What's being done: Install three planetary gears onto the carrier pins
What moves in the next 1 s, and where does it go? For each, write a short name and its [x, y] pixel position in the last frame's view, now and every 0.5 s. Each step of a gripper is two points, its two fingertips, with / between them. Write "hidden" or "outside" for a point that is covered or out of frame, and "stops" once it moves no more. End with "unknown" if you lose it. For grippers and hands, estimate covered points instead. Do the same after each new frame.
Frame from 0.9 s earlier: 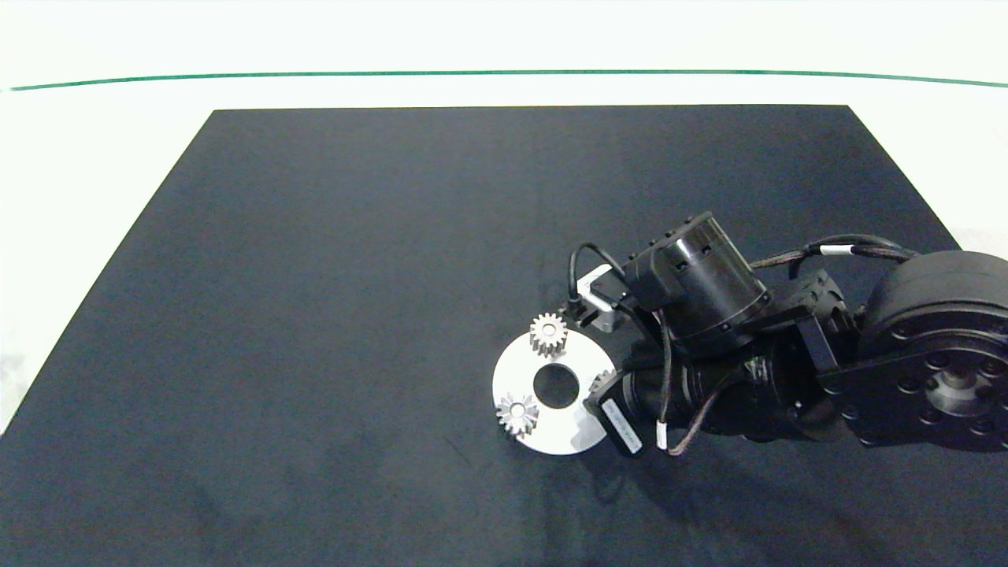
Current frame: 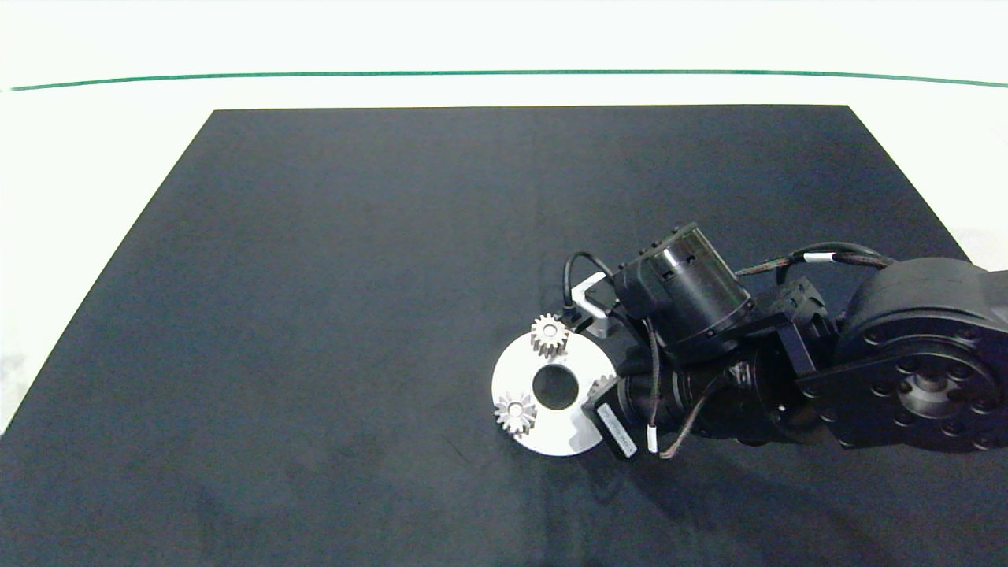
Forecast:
robot's right gripper: [572, 416]/[640, 360] [576, 417]/[644, 361] [635, 441]/[711, 366]

